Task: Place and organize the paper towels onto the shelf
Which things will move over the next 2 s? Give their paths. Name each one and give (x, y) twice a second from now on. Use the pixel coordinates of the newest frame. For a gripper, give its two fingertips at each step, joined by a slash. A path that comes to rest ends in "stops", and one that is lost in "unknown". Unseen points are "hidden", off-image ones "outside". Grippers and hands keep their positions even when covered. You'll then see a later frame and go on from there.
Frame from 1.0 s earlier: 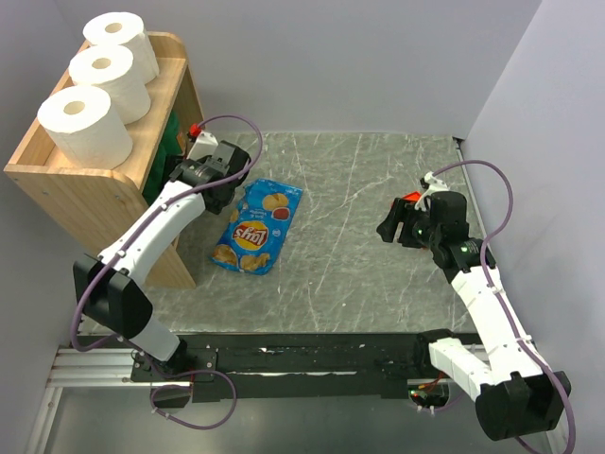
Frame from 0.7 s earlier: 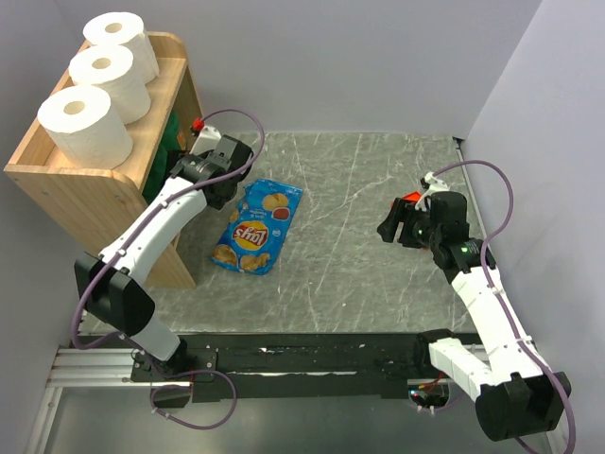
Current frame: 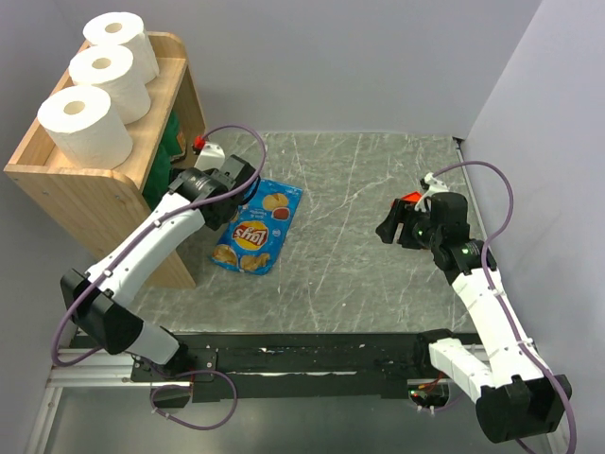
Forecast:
robot's left gripper: (167, 206)/(195, 207) (158, 207)/(186, 205) (193, 191)/(224, 195) (244, 181)/(280, 192) (257, 185)/(290, 200)
robot's right gripper: (378, 229)/(401, 233) (379, 233)/(402, 236) (376, 230)/(405, 234) (379, 213)/(408, 216) (385, 213)/(414, 216)

